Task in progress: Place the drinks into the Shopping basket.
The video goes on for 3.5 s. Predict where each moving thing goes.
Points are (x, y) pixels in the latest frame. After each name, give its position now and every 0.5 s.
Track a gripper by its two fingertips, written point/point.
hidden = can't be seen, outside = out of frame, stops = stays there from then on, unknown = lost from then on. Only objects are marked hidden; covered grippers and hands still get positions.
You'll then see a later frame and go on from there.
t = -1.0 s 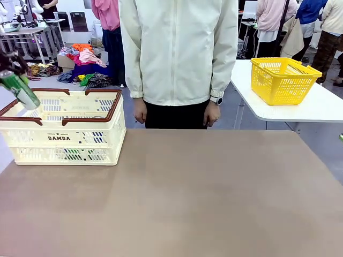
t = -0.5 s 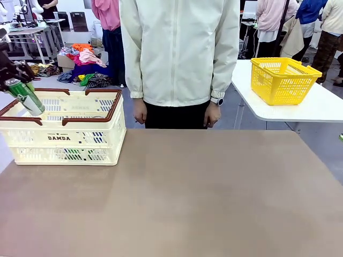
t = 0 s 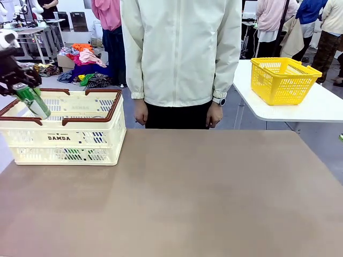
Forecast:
green drink can: (32, 101) (44, 118) (48, 126) (52, 134) stops
robot's left gripper: (38, 94)/(23, 99) (51, 110)/(36, 112) (54, 120)/(40, 121) (57, 127)/(42, 127) (58, 107)/(35, 109) (42, 52)/(26, 67) outside outside

